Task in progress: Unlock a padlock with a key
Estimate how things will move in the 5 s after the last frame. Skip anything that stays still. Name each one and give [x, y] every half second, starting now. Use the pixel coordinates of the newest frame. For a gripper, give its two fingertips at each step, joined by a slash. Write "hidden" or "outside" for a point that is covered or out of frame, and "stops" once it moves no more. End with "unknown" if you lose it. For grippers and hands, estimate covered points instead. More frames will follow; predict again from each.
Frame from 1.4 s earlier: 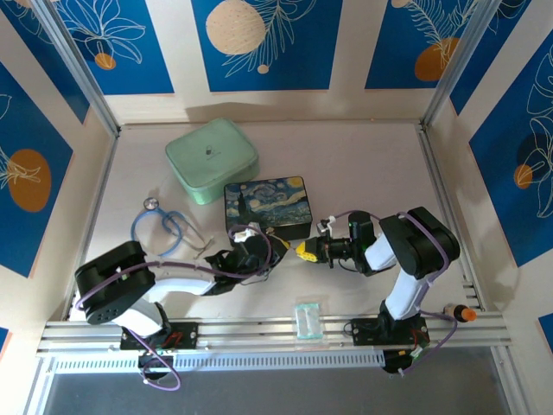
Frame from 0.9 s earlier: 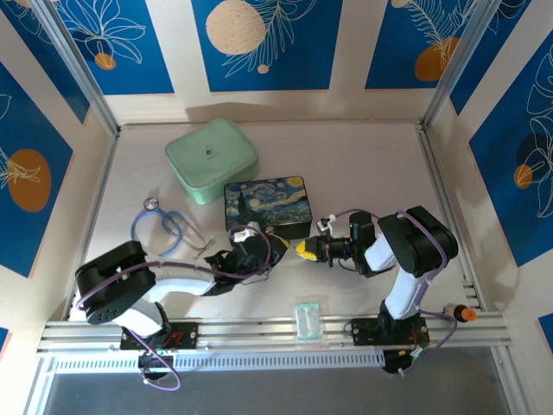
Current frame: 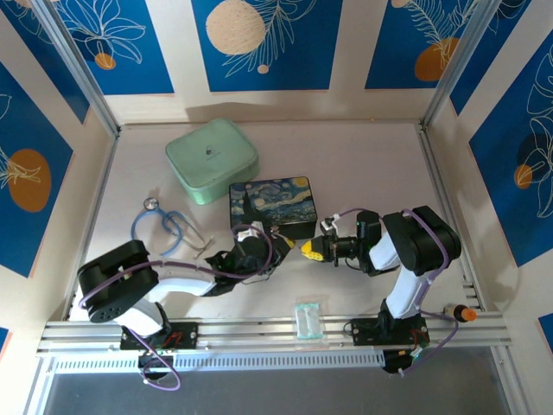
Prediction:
right gripper: [301, 248]/[302, 252] [299, 246]/[299, 252] [298, 244]/[296, 252] [296, 244]/[294, 252] [294, 247]/[293, 254] [292, 251]/[292, 256] [296, 254]/[297, 258] [297, 256]/[298, 261] [291, 258]/[293, 261] stops

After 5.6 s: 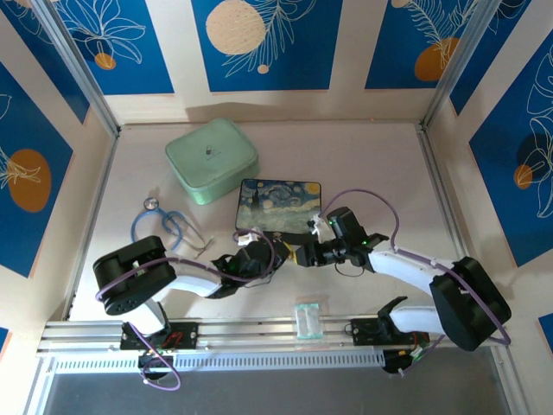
small metal key: [292, 259] [289, 263] [282, 268] hidden hidden hidden hidden hidden hidden hidden hidden
left gripper: [290, 248]/[287, 253] [286, 253]/[283, 258] [281, 255]/[278, 260] [273, 256]/[270, 260] [266, 252]/[262, 257] [258, 249]/[255, 253] [258, 251]/[255, 258] [266, 252]/[263, 268] [273, 252]/[271, 274] [269, 252]/[269, 277] [255, 241]/[260, 266]

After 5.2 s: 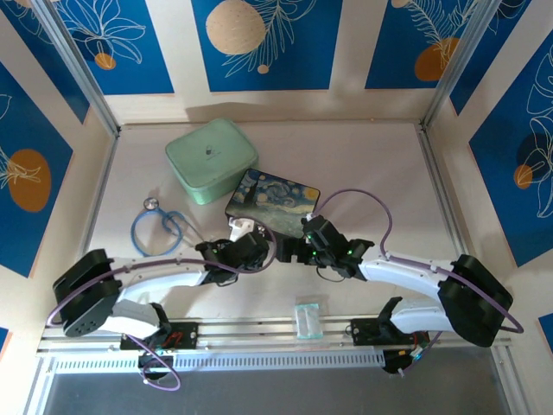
Starry Night tin box: [272, 208] [272, 208] [272, 208] [272, 208] [273, 209] [275, 210] [282, 212] [293, 211] [300, 209] [301, 207] [299, 204]
small brass padlock: hidden [254, 250] hidden hidden hidden [269, 255] [285, 256] [299, 254] [308, 252] [309, 250] [312, 246]
small metal key: hidden [250, 259] hidden hidden hidden [266, 269] [284, 270] [297, 269] [304, 266] [303, 260] [304, 254]
left gripper: [246, 234]/[254, 258] [227, 216]/[244, 233] [226, 207]/[246, 217] [232, 209]/[251, 219] [234, 211]/[252, 221] [236, 217]/[254, 228] [258, 229]/[276, 240] [271, 230]/[288, 244] [281, 230]/[296, 246] stops
right gripper: [280, 245]/[280, 259] [265, 249]/[265, 264] [251, 245]/[251, 258] [251, 247]/[251, 257] [256, 251]/[256, 257] [268, 255]/[268, 261] [283, 256]/[283, 262] [297, 254]/[297, 260] [306, 252]/[306, 259] [308, 248]/[307, 255] [311, 243]/[310, 249]

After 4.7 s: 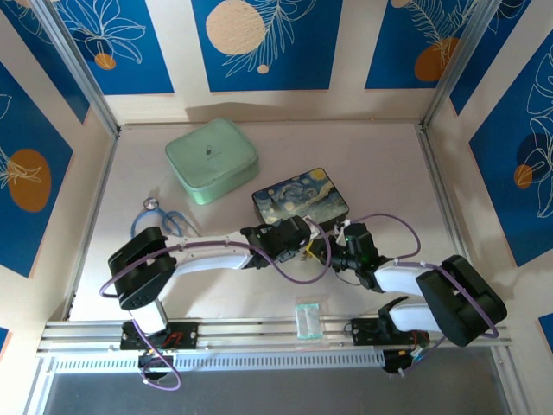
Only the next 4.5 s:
Starry Night tin box: [301, 206] [298, 203] [293, 203] [288, 203] [285, 203] [285, 203] [282, 202] [277, 199] stops
small brass padlock: [310, 248] [314, 244] [320, 247] [326, 250] [330, 254] [333, 258] stops
small metal key: [303, 258] [305, 252] [310, 255] [316, 259] [320, 263] [324, 268] [327, 271] stops
left gripper: [285, 230]/[299, 247] [285, 228]/[301, 246] [280, 224]/[300, 244] [276, 220]/[300, 243] [270, 217]/[298, 242] [261, 214]/[294, 242] [245, 212]/[282, 238] [214, 209]/[252, 226] [169, 203]/[210, 207] [150, 201]/[188, 203]
right gripper: [309, 246]/[308, 252] [312, 241]/[311, 247] [318, 245]/[317, 251] [323, 249]/[324, 255] [327, 253]/[330, 259] [328, 255]/[335, 263] [327, 248]/[336, 258] [329, 227]/[338, 239] [350, 210]/[358, 221] [350, 205]/[357, 214]

